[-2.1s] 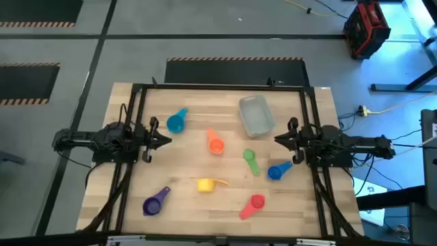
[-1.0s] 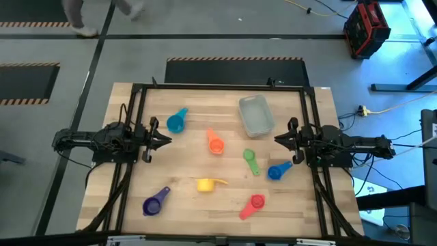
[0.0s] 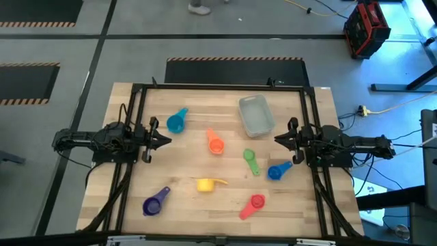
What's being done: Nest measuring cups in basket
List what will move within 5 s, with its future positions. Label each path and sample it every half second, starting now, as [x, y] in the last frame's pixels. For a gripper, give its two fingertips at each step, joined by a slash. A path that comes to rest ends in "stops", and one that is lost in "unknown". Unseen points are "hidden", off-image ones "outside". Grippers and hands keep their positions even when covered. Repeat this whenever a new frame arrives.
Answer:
robot's left gripper: [171, 140]/[171, 141] [172, 141]/[170, 147] [172, 134]/[170, 143] [162, 116]/[162, 125] [179, 110]/[180, 118] [181, 110]/[184, 116] [176, 115]/[180, 122] [178, 123]/[181, 129] [178, 127]/[181, 133] stops

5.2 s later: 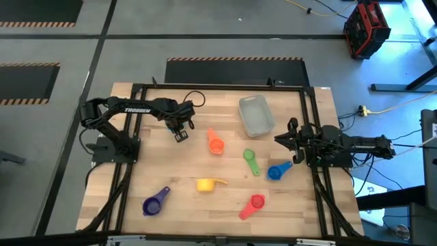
teal measuring cup: [177, 121] [186, 118] [204, 113] [214, 109] [212, 107] stops
robot's left gripper: [180, 129]/[180, 129] [188, 130]/[188, 130] [213, 123]/[213, 123] [220, 123]/[220, 123] [217, 120]/[217, 120] [214, 115]/[214, 115] [214, 114]/[214, 114] [214, 114]/[214, 114] stops
robot's right gripper: [275, 139]/[274, 137] [277, 128]/[277, 122] [280, 120]/[280, 115] [269, 106]/[273, 102] [253, 96]/[257, 92] [234, 95]/[237, 92] [222, 96]/[225, 92] [215, 103]/[216, 98] [212, 100]/[213, 96] [212, 97]/[212, 95] [212, 96]/[212, 96]

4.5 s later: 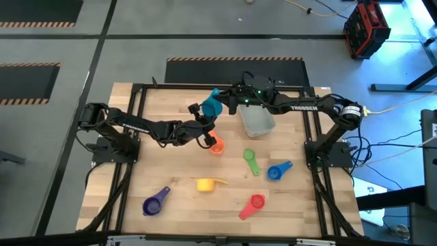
teal measuring cup: [212, 106] [210, 105] [210, 106] [211, 102] [219, 97] [231, 93] [243, 91] [249, 100] [254, 110] [259, 118] [257, 121]
robot's left gripper: [217, 116]/[217, 116] [217, 116]/[217, 116] [217, 116]/[217, 118] [216, 114]/[218, 119] [216, 114]/[219, 121] [218, 120]/[220, 126] [219, 124]/[222, 130] stops
robot's right gripper: [212, 97]/[212, 95] [212, 96]/[212, 96] [212, 97]/[212, 97] [213, 95]/[213, 95] [218, 87]/[218, 87] [230, 78]/[230, 78] [251, 81]/[251, 81] [261, 90]/[261, 90] [258, 102]/[258, 102] [254, 109]/[254, 109] [251, 112]/[251, 112]

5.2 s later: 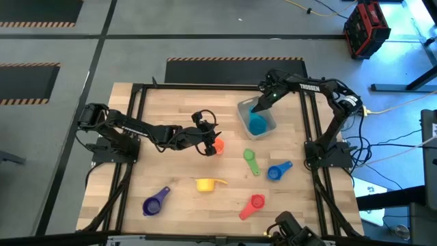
robot's right gripper: [251, 112]/[251, 112] [250, 111]/[251, 111] [251, 111]/[251, 111] [251, 110]/[252, 110] [251, 110]/[252, 110] [251, 110]/[252, 110] [250, 109]/[251, 109] [250, 107]/[251, 105] [242, 103]/[242, 100] [236, 149]/[233, 145] [231, 175]/[230, 169]

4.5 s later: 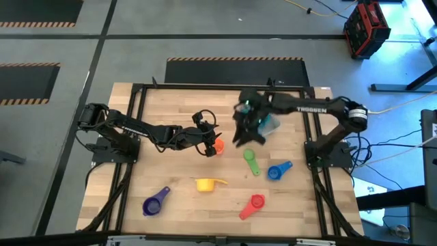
yellow measuring cup: [208, 184] [208, 184] [208, 184] [208, 184] [208, 185] [212, 189] [221, 181] [223, 172] [219, 165] [215, 162] [212, 159]
robot's left gripper: [219, 126]/[222, 132] [219, 126]/[222, 132] [220, 126]/[222, 132] [220, 126]/[222, 132] [220, 126]/[222, 132] [220, 126]/[223, 132] [220, 131]/[221, 139] [209, 157]/[205, 164] [208, 163]/[205, 170] [207, 165]/[203, 173] [207, 164]/[205, 169]
robot's right gripper: [236, 149]/[233, 145] [231, 175]/[230, 169] [226, 183]/[226, 177] [224, 183]/[223, 177] [223, 181]/[223, 180] [226, 179]/[226, 179] [236, 169]/[236, 169] [235, 156]/[235, 156] [228, 146]/[228, 146] [223, 143]/[223, 143] [222, 141]/[222, 141]

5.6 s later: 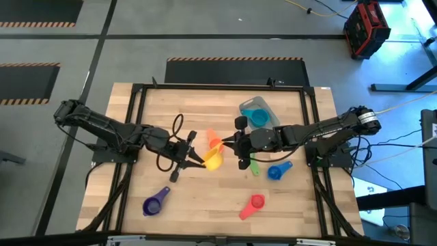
yellow measuring cup: [213, 159] [214, 156] [228, 143] [252, 124] [264, 111] [261, 111] [257, 111] [256, 111] hidden hidden hidden
robot's left gripper: [207, 165]/[206, 167] [207, 164]/[207, 165] [223, 147]/[223, 149] [257, 126]/[257, 128] [268, 115]/[269, 116] [262, 115]/[263, 116] [260, 112]/[261, 112] [258, 113]/[259, 114] [255, 112]/[256, 113] [255, 112]/[258, 115] [256, 111]/[259, 116]
robot's right gripper: [223, 143]/[222, 140] [234, 143]/[234, 134] [271, 136]/[272, 127] [282, 124]/[284, 115] stops

